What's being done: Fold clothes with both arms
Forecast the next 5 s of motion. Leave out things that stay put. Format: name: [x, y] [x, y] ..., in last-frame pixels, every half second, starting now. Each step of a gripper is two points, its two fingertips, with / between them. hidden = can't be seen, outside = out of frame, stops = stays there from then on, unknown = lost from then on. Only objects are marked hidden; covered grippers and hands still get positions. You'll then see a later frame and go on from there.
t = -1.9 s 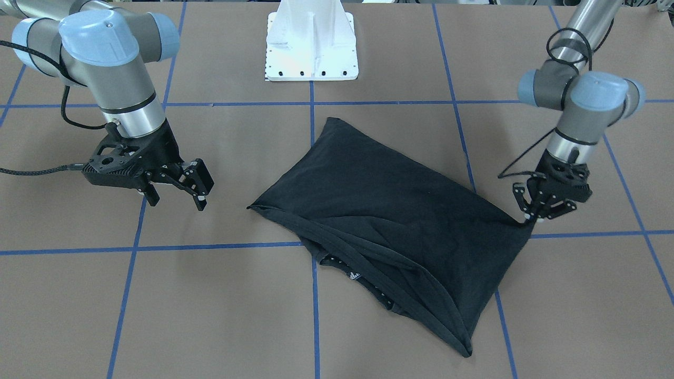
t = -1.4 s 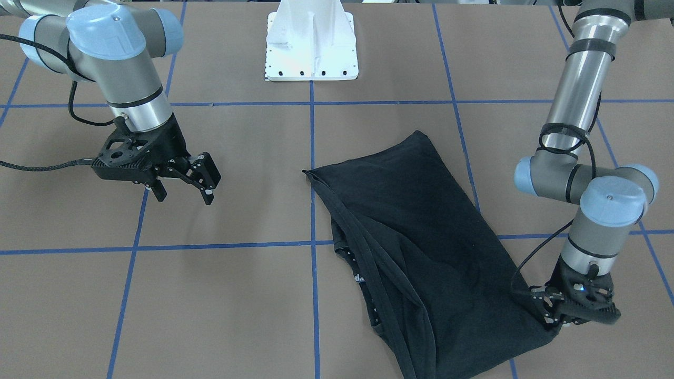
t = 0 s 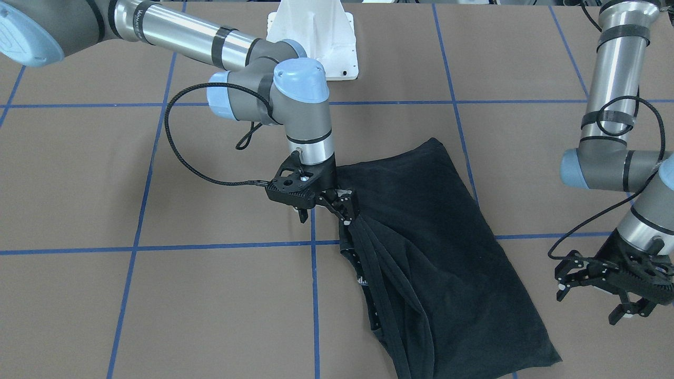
black shirt: [436, 263] [436, 263] [436, 263] [436, 263] [436, 263] [436, 263] [436, 263] [437, 262] [424, 257] [400, 248] [390, 243]
robot's right gripper: [342, 230]/[305, 221] [362, 236]/[329, 227] [362, 235]/[336, 227] [361, 239]/[337, 232] [357, 240]/[335, 233] [354, 240]/[337, 235] [351, 238]/[345, 236] [353, 234]/[353, 234] [346, 217]/[345, 217] [305, 186]/[305, 186] [303, 187]/[294, 186]

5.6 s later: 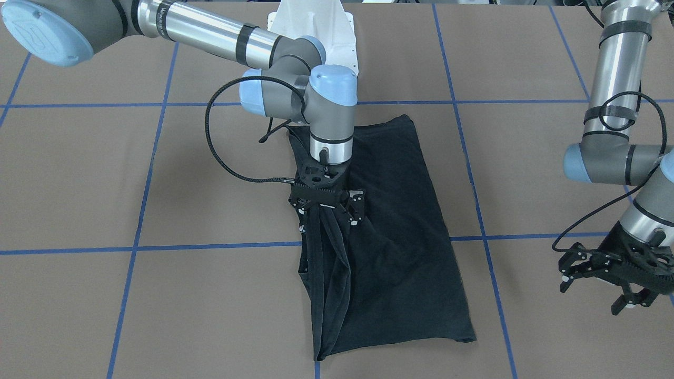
robot's right gripper: [346, 231]/[308, 223] [347, 258]/[318, 249] [350, 258]/[329, 251] [350, 254]/[334, 249] [341, 253]/[341, 253] [315, 256]/[315, 256] [288, 246]/[285, 246] [318, 236]/[287, 234] [339, 201]/[303, 195] [326, 195]/[299, 190] [313, 196]/[302, 194]

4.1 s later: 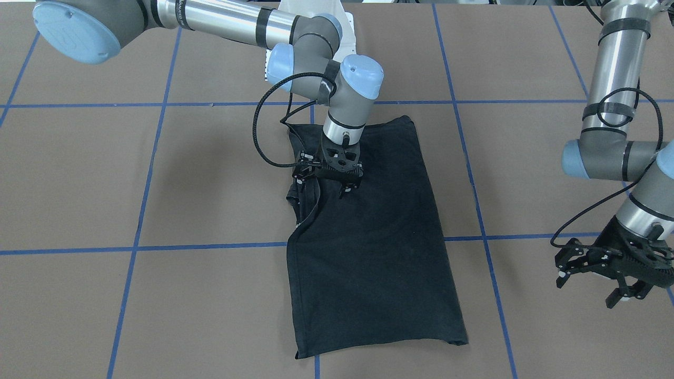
black shirt: [372, 238] [372, 238] [371, 238] [362, 235] [353, 232] [348, 231] stops
robot's left gripper: [606, 305]/[559, 286] [606, 303]/[560, 284] [607, 303]/[560, 284] [606, 303]/[560, 284] [605, 303]/[559, 284] [592, 297]/[547, 280] [507, 245]/[471, 229] [429, 171]/[401, 157] [403, 133]/[378, 122] [399, 129]/[377, 122] [388, 129]/[380, 127]
robot's right gripper: [338, 197]/[303, 191] [323, 195]/[298, 191] [310, 196]/[304, 195] [305, 196]/[305, 196] [276, 190]/[276, 190] [271, 176]/[257, 174] [284, 148]/[244, 143] [271, 122]/[235, 119] stops

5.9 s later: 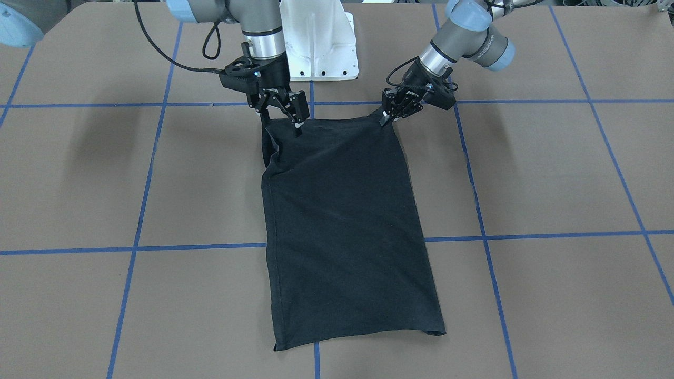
black shirt: [348, 231] [348, 231] [348, 231] [348, 231] [348, 231] [348, 231] [348, 231] [348, 231] [343, 215] [330, 171] [322, 149]
robot's left gripper: [383, 126]/[381, 126] [383, 126]/[381, 126] [383, 126]/[381, 126] [383, 126]/[381, 126] [383, 126]/[382, 126] [383, 126]/[382, 126] [384, 126]/[382, 126] [384, 126]/[382, 126] [381, 122]/[379, 122] [378, 86]/[377, 85] [375, 48]/[374, 47]
robot's right gripper: [297, 136]/[268, 127] [306, 135]/[282, 125] [300, 135]/[277, 126] [305, 141]/[284, 134] [303, 143]/[283, 136] [302, 145]/[284, 138] [303, 146]/[286, 139] [299, 144]/[297, 144] [298, 144]/[297, 144] [284, 104]/[283, 104] [269, 39]/[268, 39]

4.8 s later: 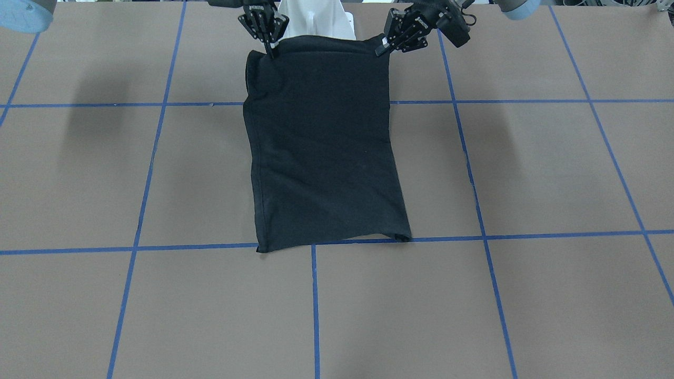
black shirt: [323, 145] [321, 155] [319, 164] [317, 174] [320, 183] [323, 193] stops
robot's left gripper: [378, 56]/[377, 55] [366, 57]/[365, 56] [364, 89]/[362, 88] [370, 132]/[369, 131] [379, 180]/[378, 180] [383, 200]/[382, 200] [387, 204]/[385, 204] [415, 211]/[385, 203] [475, 214]/[435, 201] [574, 194]/[527, 181] [667, 173]/[615, 163]
robot's right gripper: [274, 55]/[273, 55] [265, 48]/[264, 48] [275, 89]/[274, 89] [285, 139]/[284, 139] [294, 183]/[293, 182] [290, 200]/[289, 200] [282, 209]/[280, 209] [282, 222]/[255, 209] [240, 224]/[200, 212] [111, 192]/[63, 187] outside

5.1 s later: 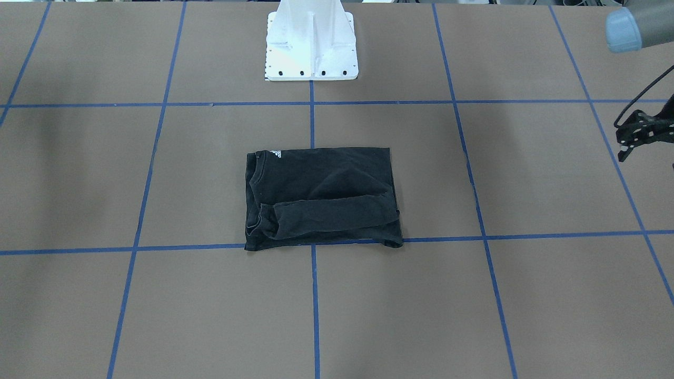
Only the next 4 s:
robot's left gripper: [673, 170]/[622, 160] outside outside outside outside outside outside outside outside

